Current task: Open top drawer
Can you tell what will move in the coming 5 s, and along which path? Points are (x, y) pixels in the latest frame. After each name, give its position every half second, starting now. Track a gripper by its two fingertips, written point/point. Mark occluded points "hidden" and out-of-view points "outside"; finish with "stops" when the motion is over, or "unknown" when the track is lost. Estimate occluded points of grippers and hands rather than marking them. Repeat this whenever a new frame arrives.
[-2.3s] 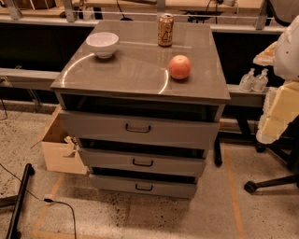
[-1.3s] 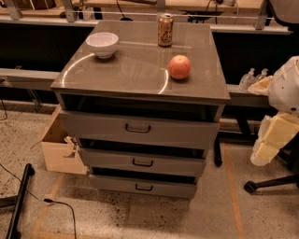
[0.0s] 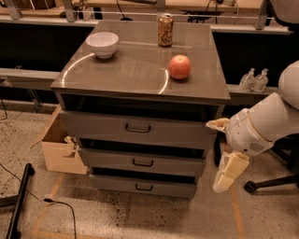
grey drawer with black handle: (139, 123) (139, 123) (139, 123) (139, 123) (139, 123) (139, 123) (139, 123) (139, 123) (139, 123) (139, 124) (137, 130)
robot gripper: (206, 124)/(218, 189) (204, 123)/(215, 189) (193, 120)/(205, 183) (180, 115)/(193, 175) (172, 112)/(185, 170) (167, 110)/(178, 165) (167, 111)/(177, 164) (168, 112)/(175, 162) (169, 112)/(175, 160) (167, 117)/(170, 152) (164, 129)/(167, 151)

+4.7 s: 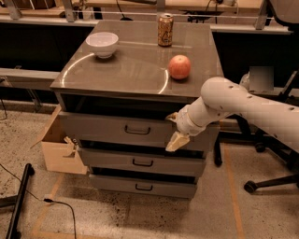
grey drawer with black handle: (139, 124) (137, 132) (136, 135) (136, 135) (135, 136) stops
robot gripper: (166, 118)/(168, 149) (164, 134)/(166, 151) (163, 139)/(165, 150) (163, 136)/(164, 148) (160, 130)/(163, 150) (157, 123)/(161, 151) (154, 126)/(156, 142) (155, 126)/(156, 135) (155, 127)/(156, 129) (156, 130)/(157, 133) (155, 136)/(157, 138)

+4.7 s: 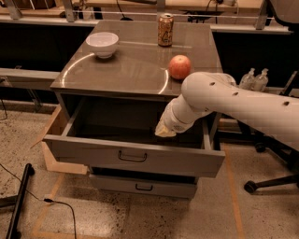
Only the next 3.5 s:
grey drawer with black handle: (135, 138) (135, 138) (135, 139) (134, 142) (132, 150) (130, 157) stops
robot gripper: (156, 133)/(157, 135) (155, 137)/(157, 140) (156, 142)/(158, 145) (159, 149)/(161, 152) (161, 163)/(163, 168) (161, 175)/(163, 180) (169, 167)/(171, 171) (177, 159)/(179, 162)

